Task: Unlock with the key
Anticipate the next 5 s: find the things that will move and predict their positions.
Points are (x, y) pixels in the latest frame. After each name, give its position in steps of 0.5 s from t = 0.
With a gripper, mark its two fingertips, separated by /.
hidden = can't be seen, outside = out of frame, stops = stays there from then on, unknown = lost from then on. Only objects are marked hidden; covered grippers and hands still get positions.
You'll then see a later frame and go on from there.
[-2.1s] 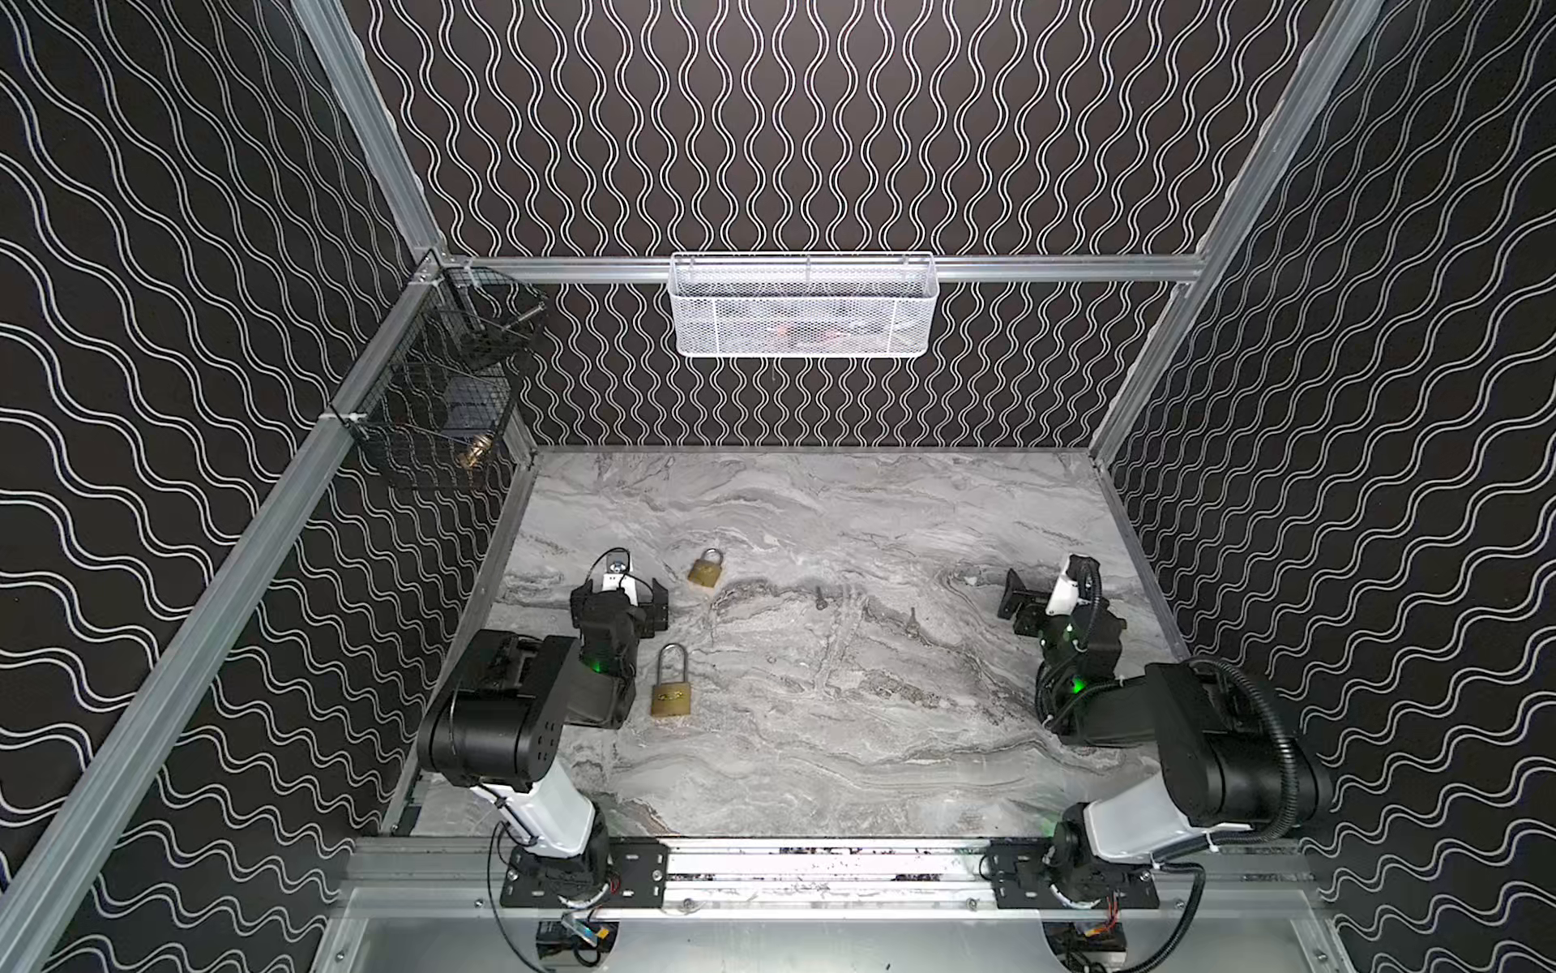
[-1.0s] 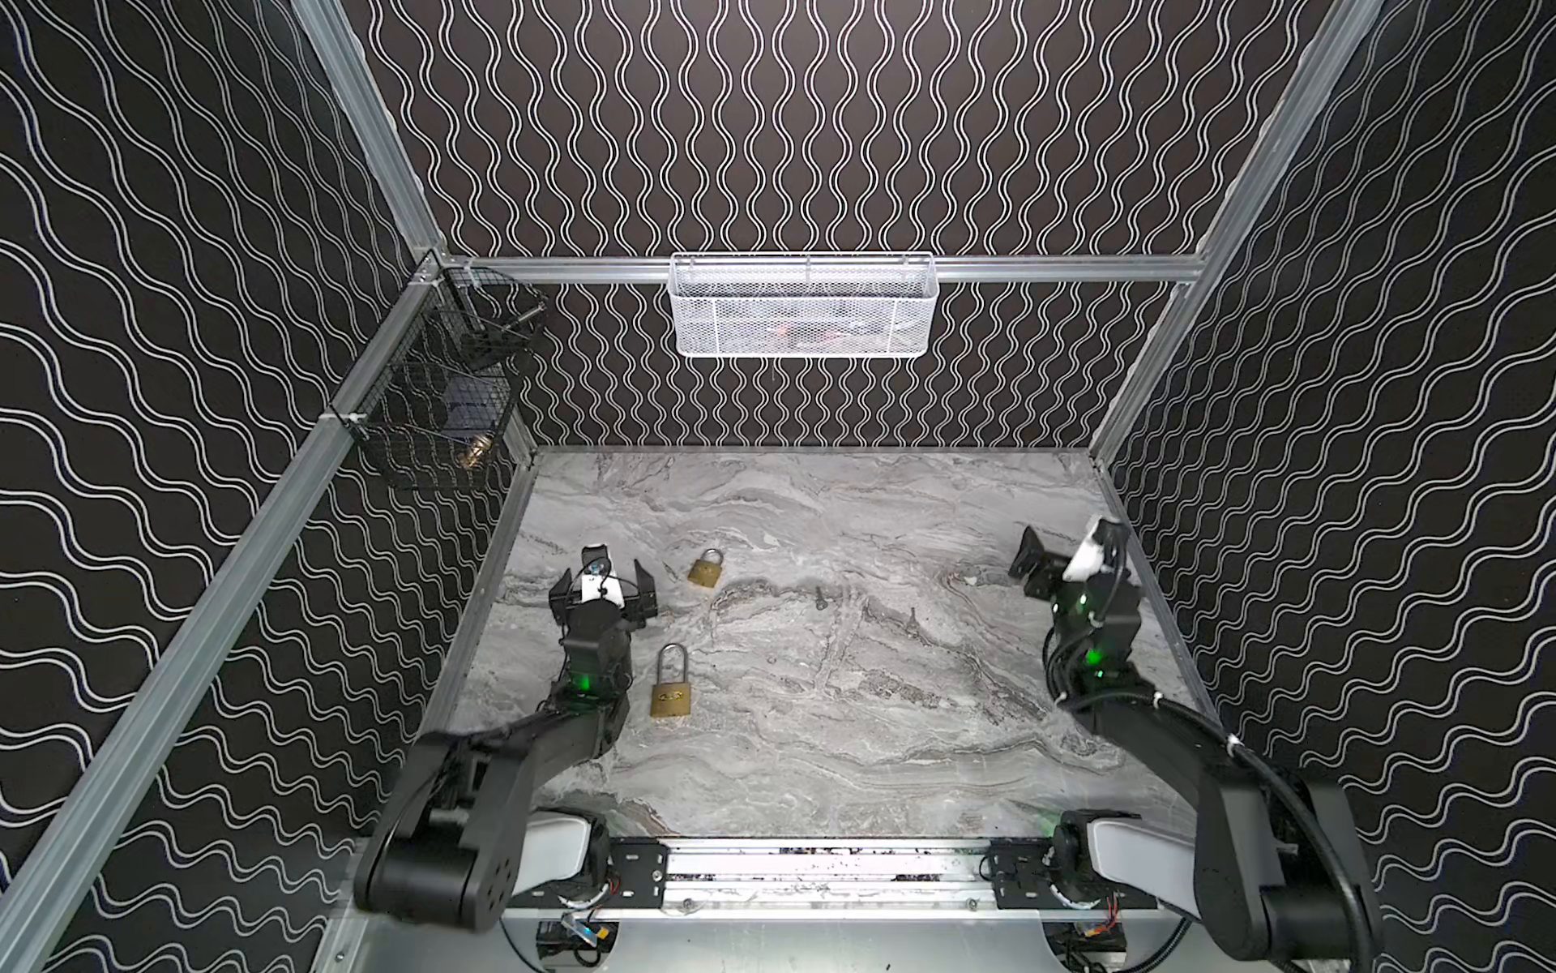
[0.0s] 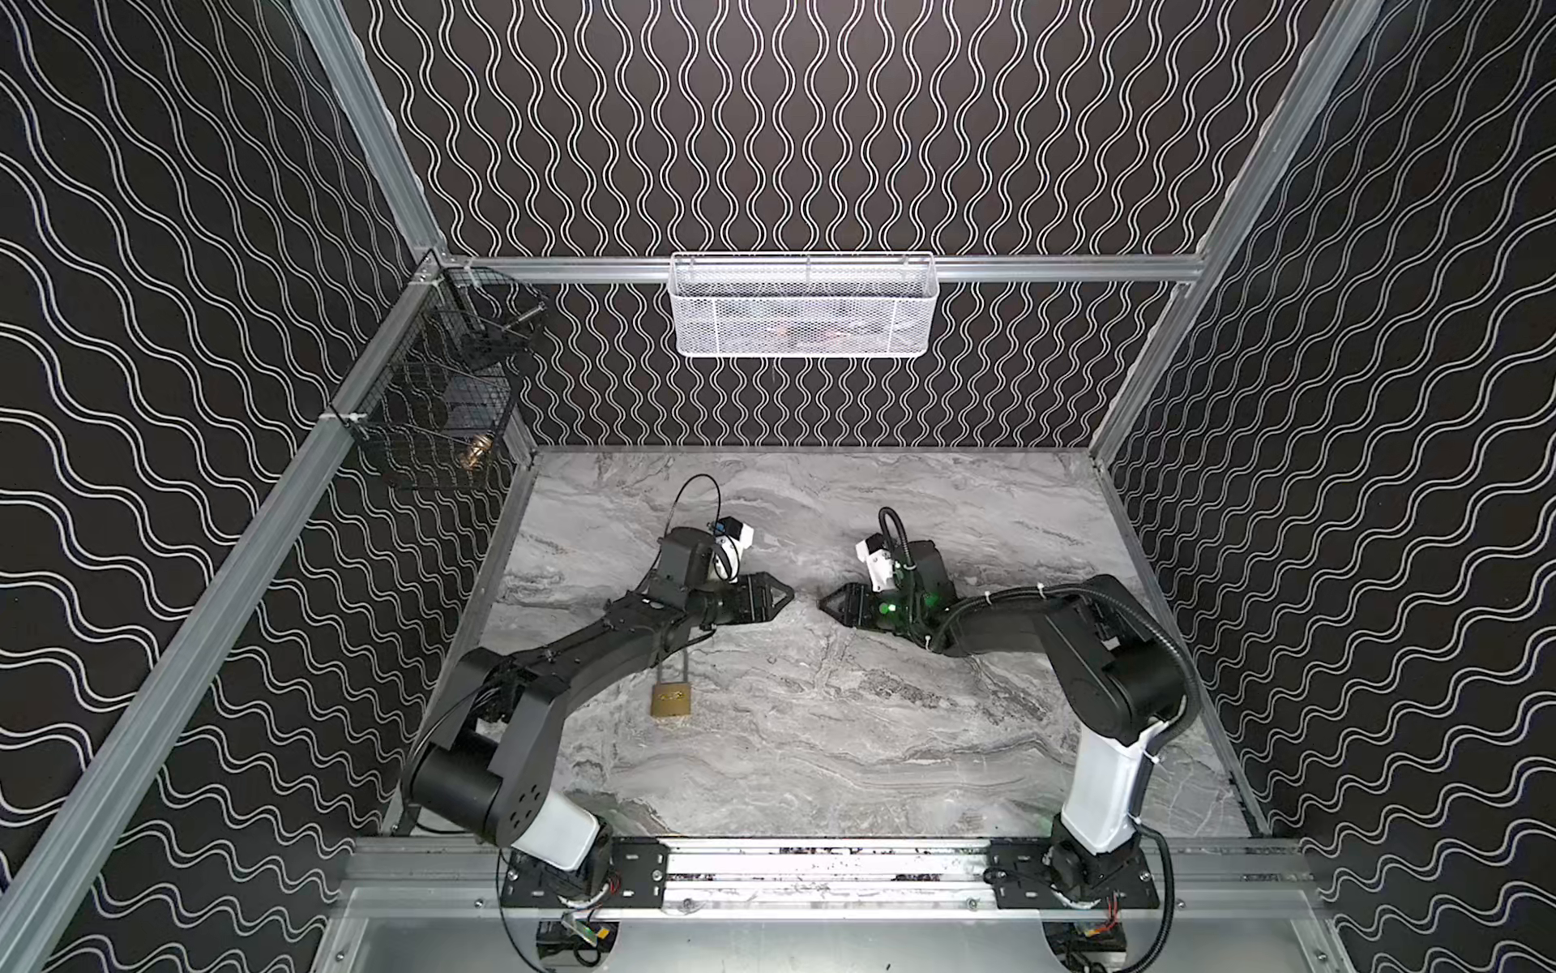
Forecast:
robot's left gripper: (768, 596)/(793, 593) (773, 598)/(795, 592) (771, 600)/(794, 594) (771, 599)/(794, 594) (773, 599)/(796, 594) (773, 599)/(796, 594) (775, 597)/(797, 591) (773, 594)/(795, 588) (764, 602)/(788, 597) (754, 601)/(780, 596) (732, 594)/(759, 588)
robot's right gripper: (820, 604)/(839, 606) (811, 595)/(828, 597) (807, 597)/(823, 596) (810, 599)/(827, 597) (812, 600)/(826, 598) (810, 603)/(824, 601) (813, 605)/(825, 604) (826, 612)/(826, 612) (832, 619)/(832, 619) (814, 617)/(830, 613) (792, 613)/(804, 612)

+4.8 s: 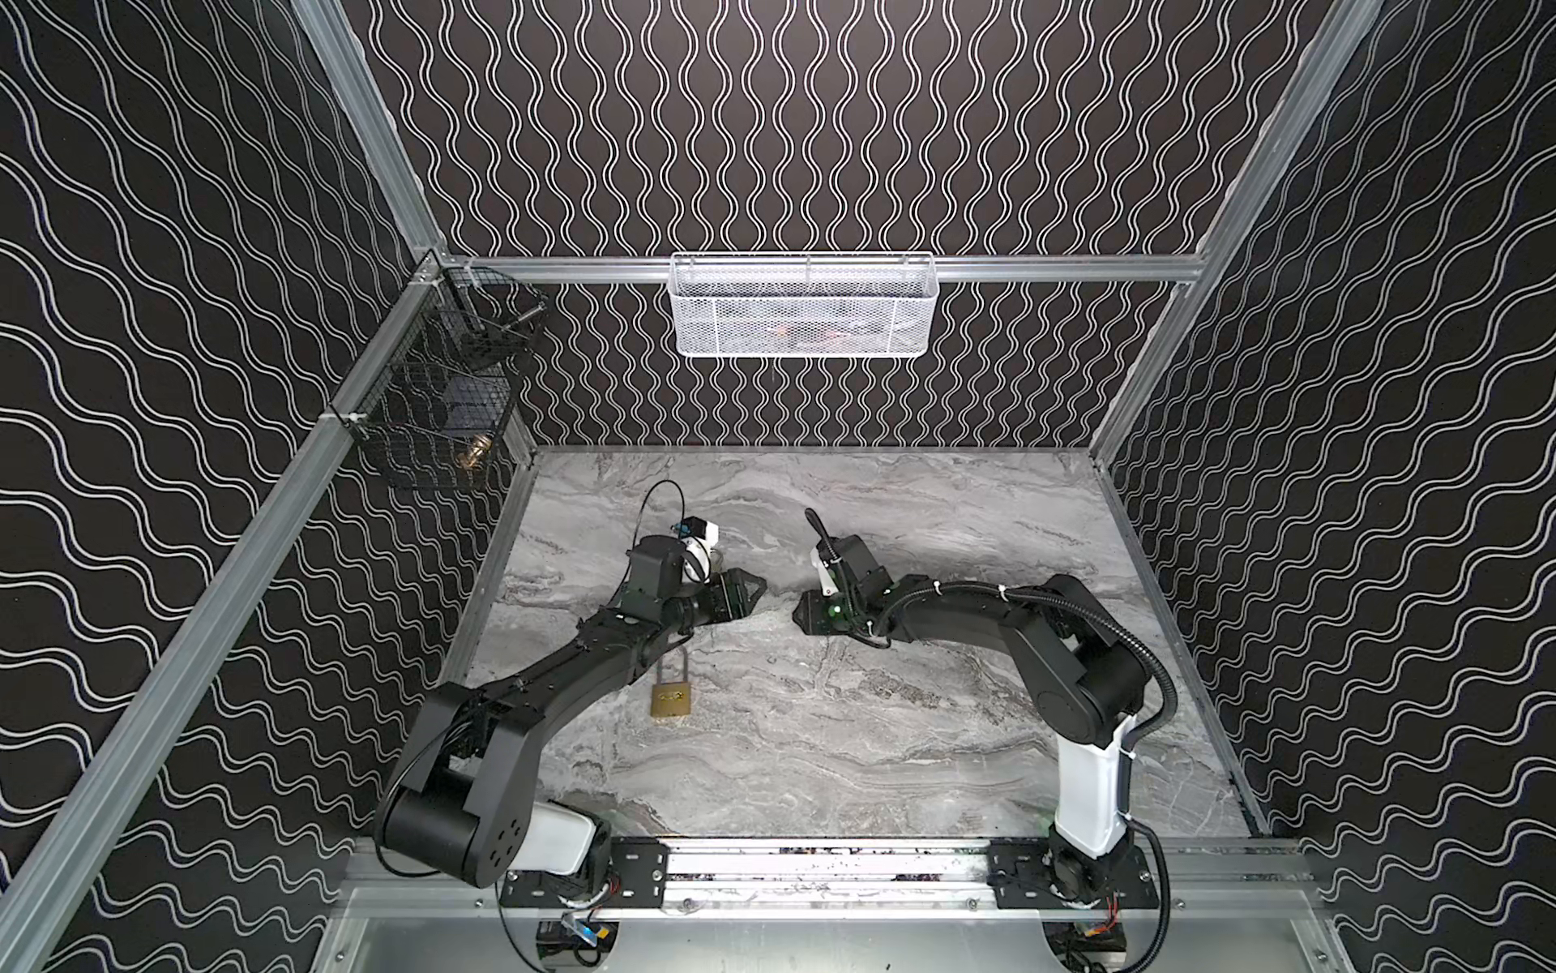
small silver key: hidden hidden (797, 611) (797, 611) hidden hidden hidden hidden hidden hidden (805, 564)
robot's left gripper: (737, 589)/(763, 583) (735, 597)/(760, 590) (735, 596)/(760, 588) (735, 593)/(760, 586) (733, 595)/(759, 587) (732, 596)/(757, 588) (732, 598)/(758, 590) (728, 595)/(753, 587) (725, 582)/(750, 575) (741, 578)/(762, 578) (775, 588)/(792, 601)
robot's right gripper: (793, 617)/(811, 615) (796, 612)/(802, 611) (810, 617)/(810, 617) (800, 608)/(808, 606) (793, 601)/(801, 599) (792, 604)/(801, 602) (789, 610)/(798, 607) (795, 612)/(795, 612) (803, 586)/(803, 586) (806, 569)/(806, 569) (809, 560)/(809, 560)

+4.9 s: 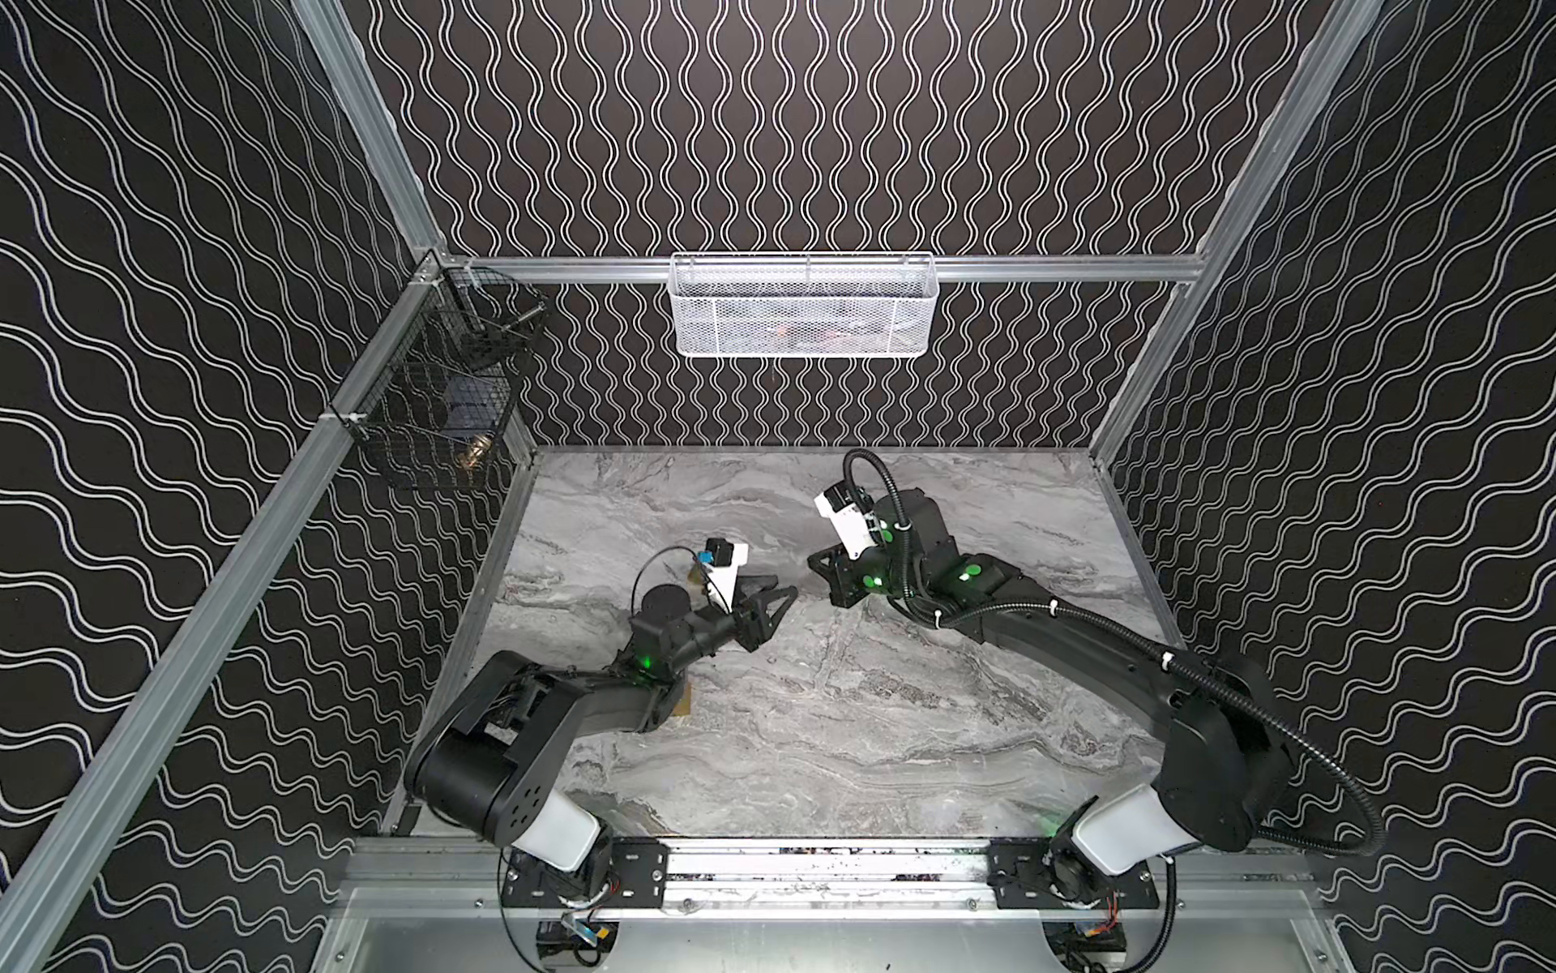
robot's left gripper: (777, 580)/(794, 592) (792, 573)/(808, 591) (813, 574)/(823, 586) (816, 577)/(817, 578) (819, 561)/(819, 562) (771, 518)/(771, 518) (769, 519)/(769, 519) (760, 614)/(760, 614) (743, 655)/(743, 655) (751, 613)/(751, 613) (736, 609)/(736, 609)
robot's right gripper: (809, 560)/(809, 560) (808, 559)/(808, 559) (808, 559)/(808, 559) (811, 555)/(811, 555) (835, 552)/(853, 542) (912, 548)/(953, 553) (849, 583)/(892, 559) (837, 643)/(884, 599) (823, 641)/(865, 592) (845, 629)/(901, 590) (834, 644)/(885, 597)

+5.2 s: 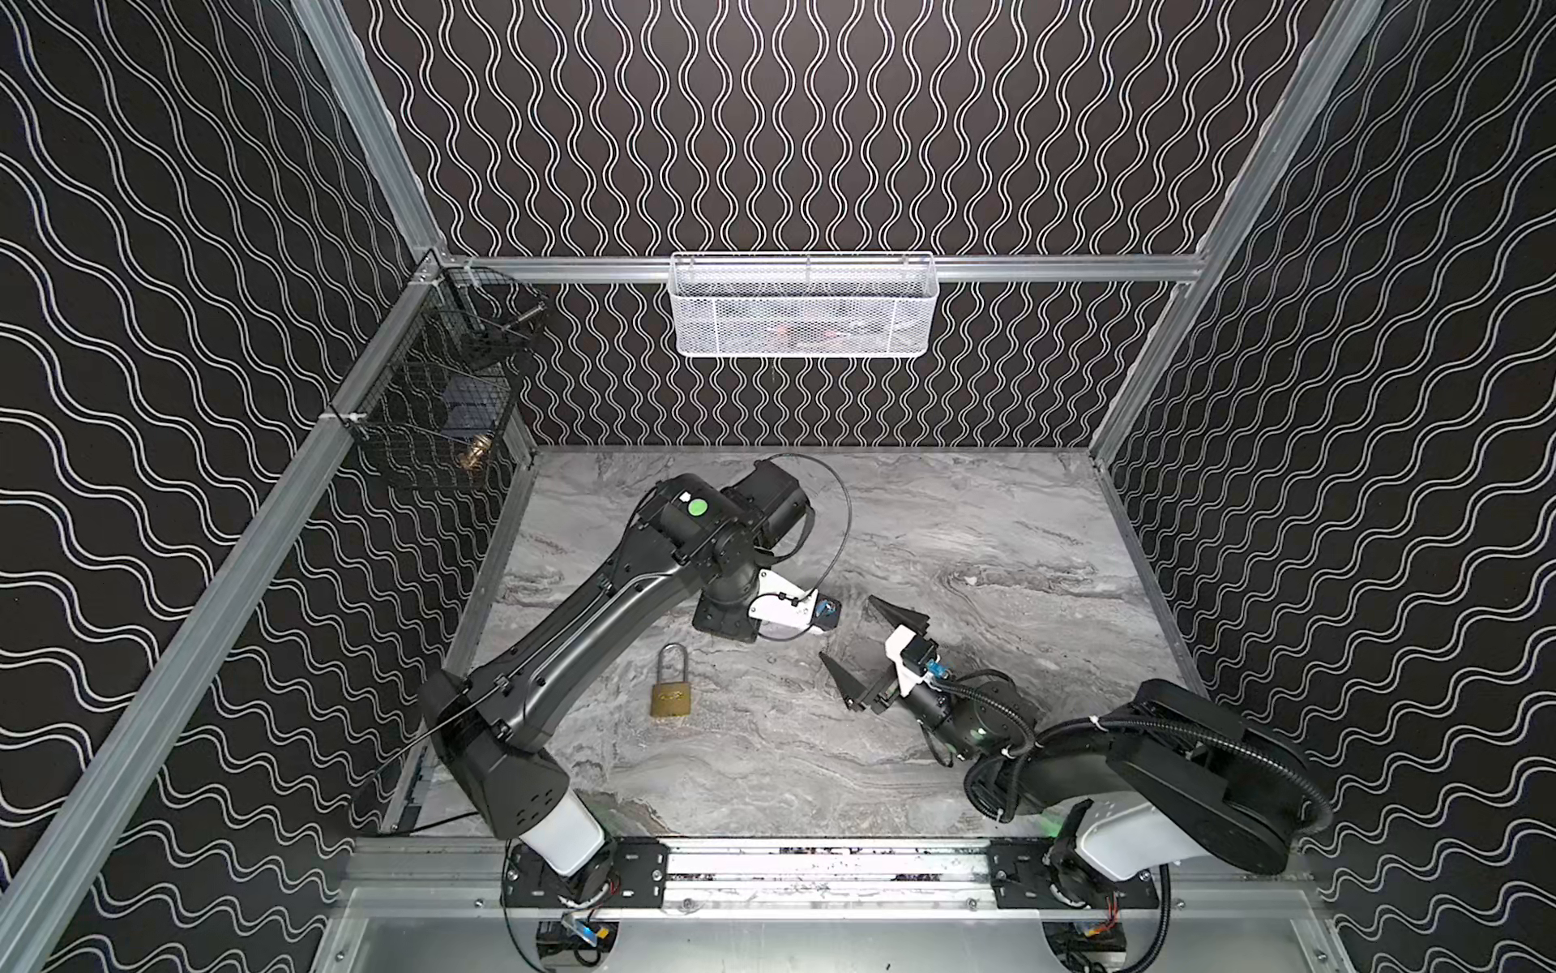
small silver key: hidden hidden hidden hidden hidden (840, 597) (861, 564) (856, 550) (858, 547) stops
robot's left gripper: (747, 618)/(747, 618) (757, 656)/(757, 656) (760, 652)/(760, 653) (762, 655)/(762, 655) (762, 648)/(759, 656) (733, 573)/(769, 630) (783, 517)/(811, 554) (825, 517)/(834, 550) (840, 519)/(847, 546) (853, 538)/(853, 543) (855, 539)/(855, 539)
robot's right gripper: (823, 653)/(868, 601) (805, 661)/(822, 622) (783, 674)/(791, 645) (779, 657)/(780, 653) (785, 656)/(785, 655) (863, 587)/(863, 586) (871, 567)/(871, 566) (870, 556)/(870, 556) stops

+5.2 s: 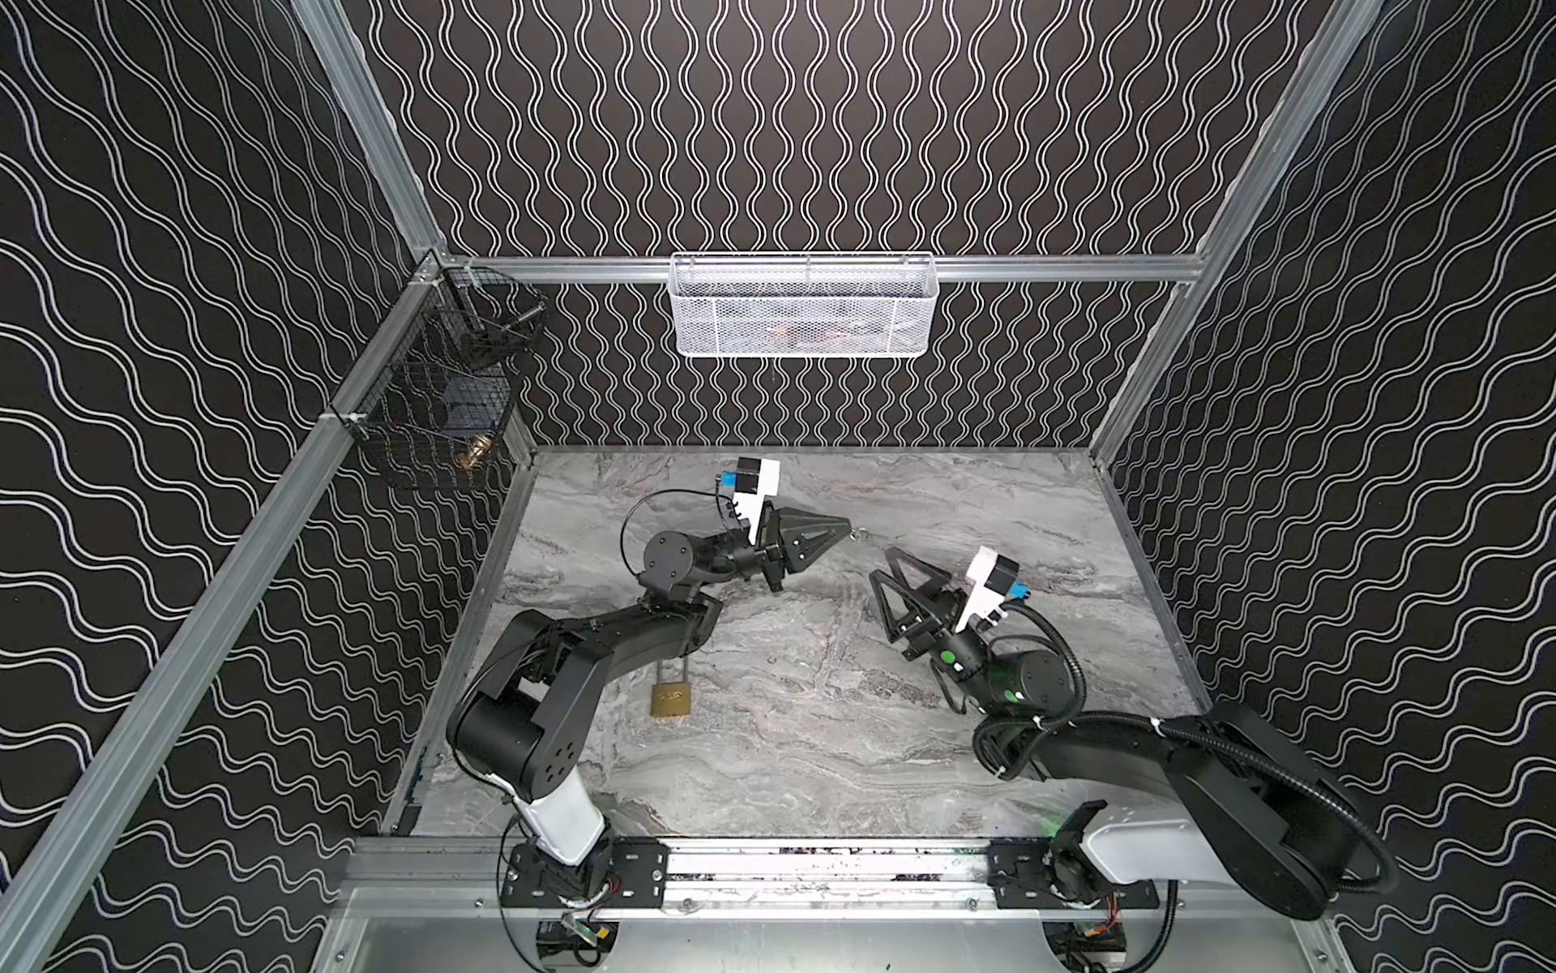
small silver key: (858, 533) (846, 547) (831, 605) (823, 629) (825, 626) (827, 625) (825, 625) (824, 624) (842, 600) (872, 562) (889, 561)
robot's left gripper: (844, 523)/(844, 523) (863, 508)/(863, 508) (822, 610)/(822, 611) (821, 620)/(822, 621) (828, 619)/(828, 619) (831, 618)/(831, 618) (829, 615)/(829, 616) (827, 612)/(827, 613) (815, 587)/(826, 626) (737, 522)/(777, 541) (706, 535)/(757, 545)
robot's right gripper: (878, 574)/(894, 552) (886, 565)/(932, 526) (841, 638)/(878, 588) (828, 648)/(844, 606) (829, 645)/(837, 617) (826, 638)/(829, 622) (824, 633)/(826, 623) (825, 627)/(825, 626) (834, 624)/(834, 623) (871, 584)/(871, 583) (913, 567)/(914, 567)

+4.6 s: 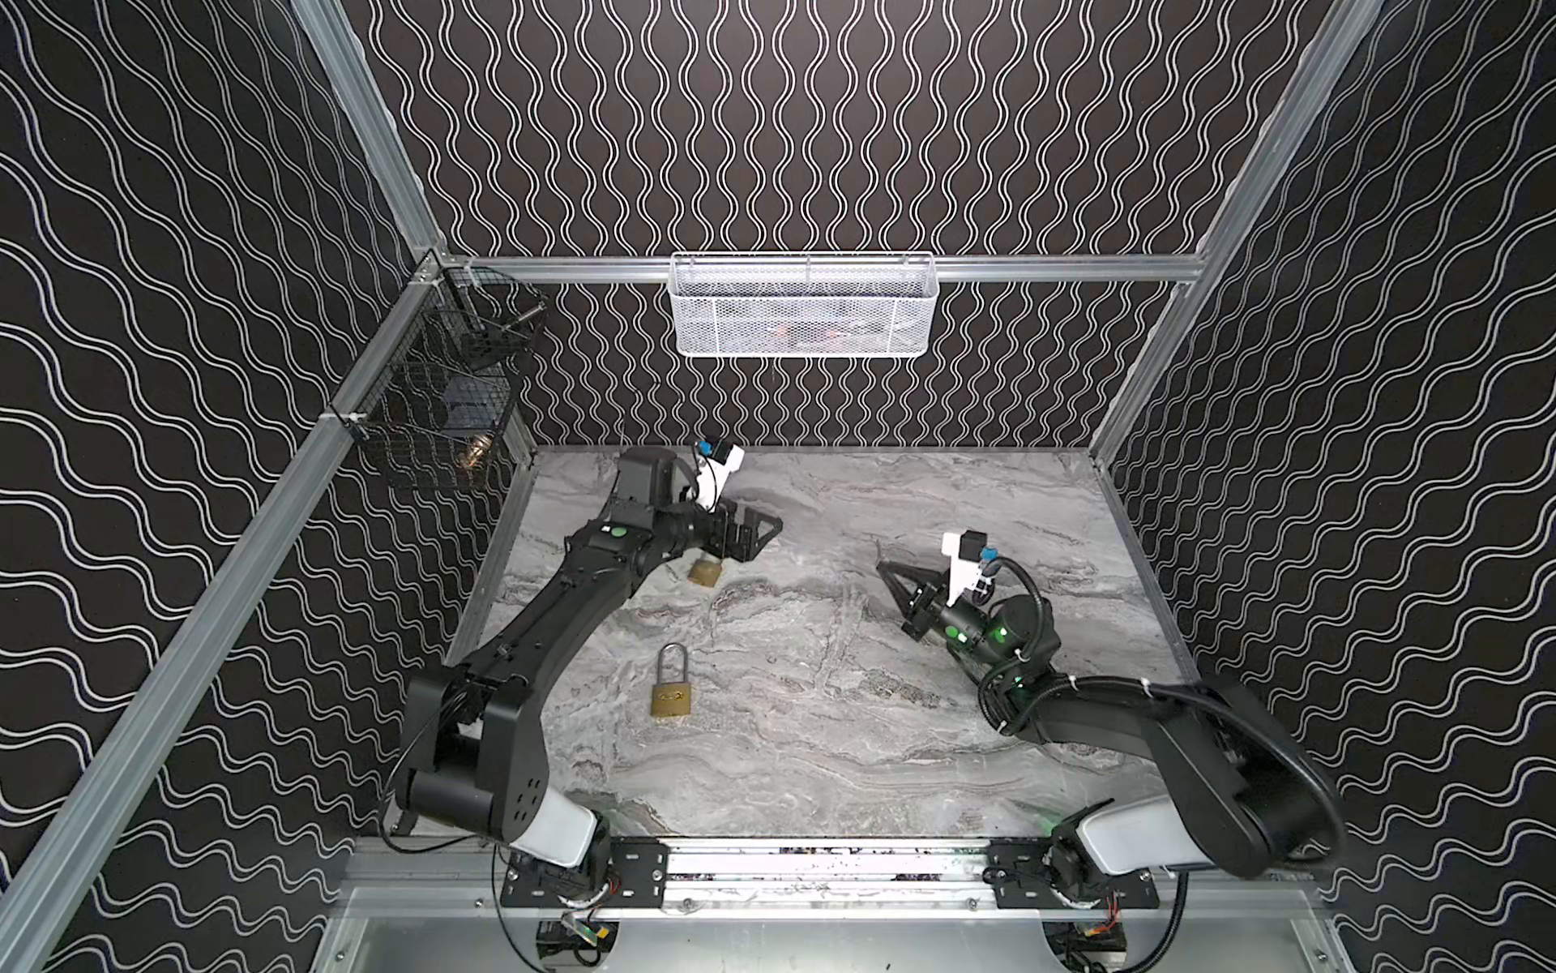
small brass padlock: (705, 569) (705, 569) (705, 569) (705, 569) hidden hidden hidden (783, 550) (796, 554) (810, 557) (810, 559)
small silver key: (878, 555) (892, 563) (885, 564) (876, 564) (866, 570) (852, 578) (835, 585) stops
robot's left gripper: (736, 505)/(778, 523) (697, 541)/(744, 550) (686, 559)/(723, 566) (690, 569)/(720, 576) (698, 574)/(721, 576) (731, 581)/(754, 575) (769, 562)/(789, 553) (784, 555)/(803, 550) (799, 554)/(817, 552) stops
robot's right gripper: (883, 562)/(883, 562) (907, 572)/(907, 572) (883, 576)/(883, 576) (880, 576)/(880, 576) (876, 578)/(876, 578) (855, 581)/(855, 581) (839, 598)/(839, 598) stops

